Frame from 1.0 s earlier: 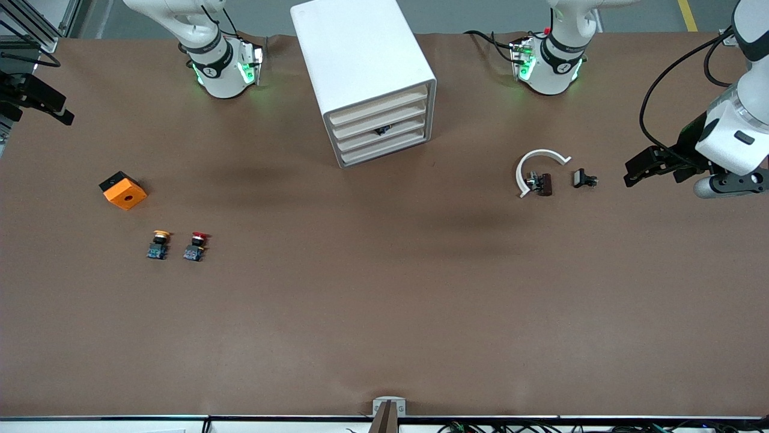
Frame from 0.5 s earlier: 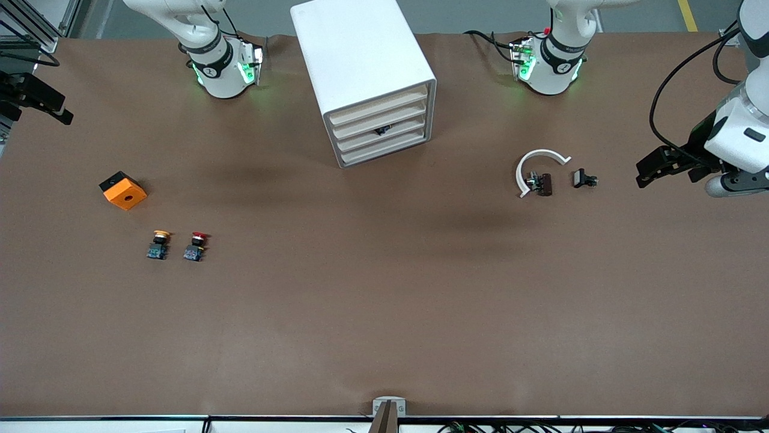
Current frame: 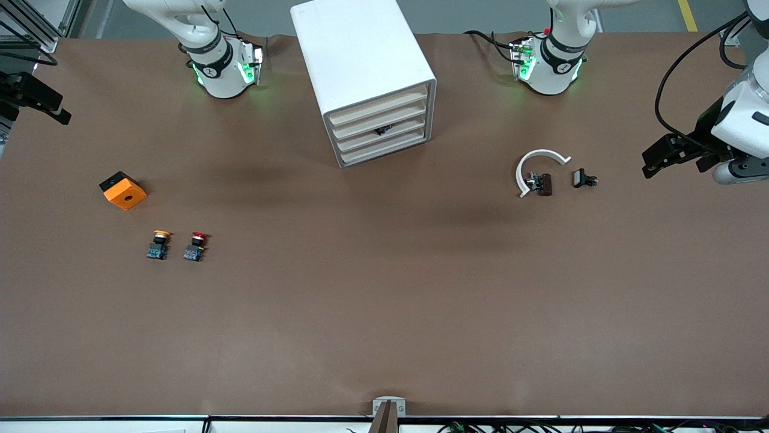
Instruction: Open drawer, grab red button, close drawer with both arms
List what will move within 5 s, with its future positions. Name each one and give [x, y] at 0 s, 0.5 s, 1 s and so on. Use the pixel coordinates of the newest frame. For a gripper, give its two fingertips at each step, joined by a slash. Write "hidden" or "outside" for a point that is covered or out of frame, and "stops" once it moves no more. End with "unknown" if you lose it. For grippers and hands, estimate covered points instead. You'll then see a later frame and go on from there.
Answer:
robot's left gripper: [647, 175]/[697, 169] [651, 166]/[701, 160] [650, 165]/[701, 159] [648, 166]/[698, 160] [651, 166]/[701, 160] [651, 166]/[701, 160] [652, 169]/[701, 163] [661, 169]/[710, 162] [660, 170]/[708, 163] [664, 170]/[713, 162] [666, 168]/[715, 161]

